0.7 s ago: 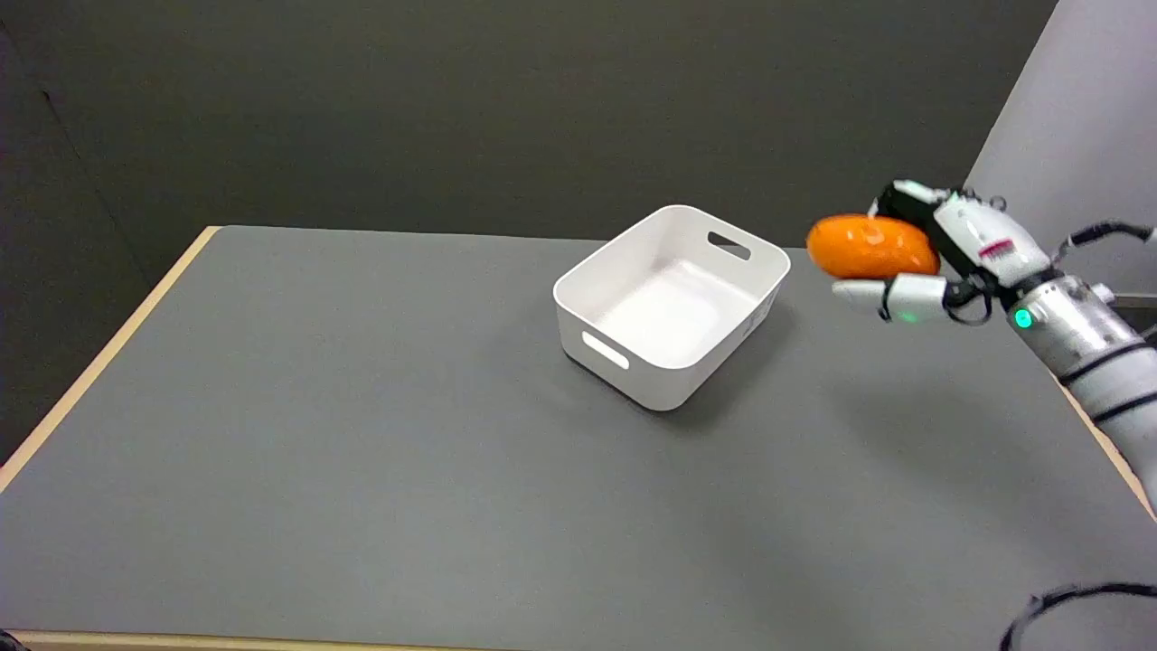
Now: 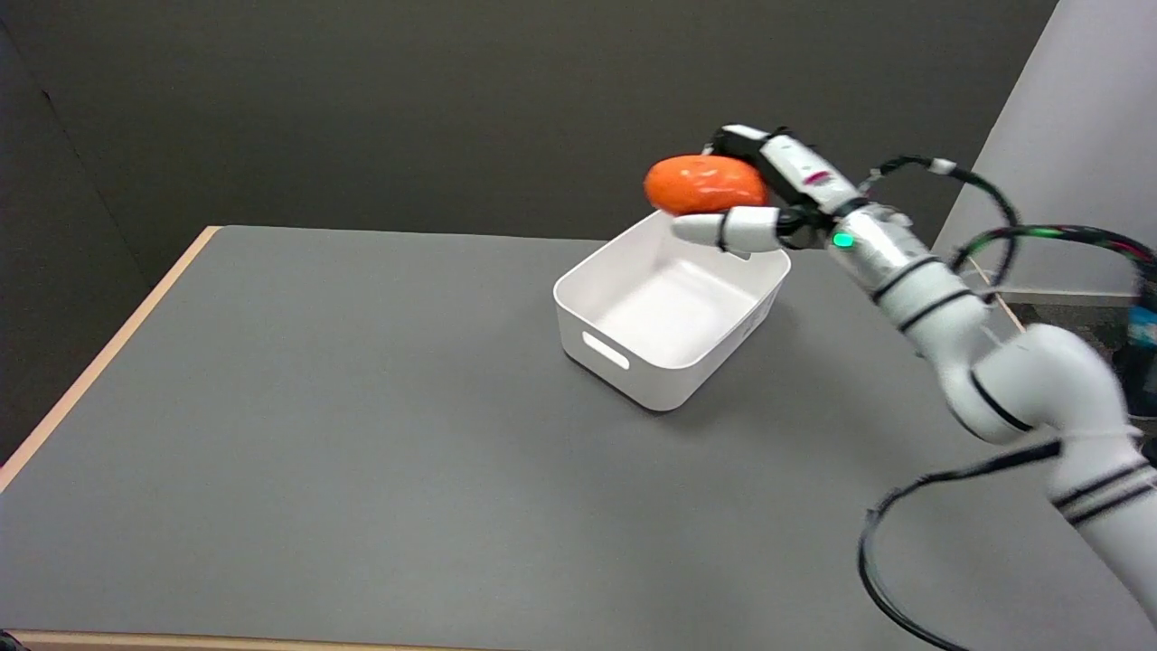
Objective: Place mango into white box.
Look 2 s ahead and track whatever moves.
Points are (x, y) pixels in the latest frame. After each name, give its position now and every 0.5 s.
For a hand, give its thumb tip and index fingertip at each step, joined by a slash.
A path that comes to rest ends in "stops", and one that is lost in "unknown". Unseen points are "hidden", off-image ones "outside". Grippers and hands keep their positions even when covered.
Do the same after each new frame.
orange mango: (705, 184) (653, 205) (667, 230) (668, 229) (657, 326)
white five-fingered robot hand: (674, 226)/(709, 156) (624, 243)/(656, 178) (638, 263)/(672, 206) (649, 252)/(669, 187) (654, 252)/(674, 174)

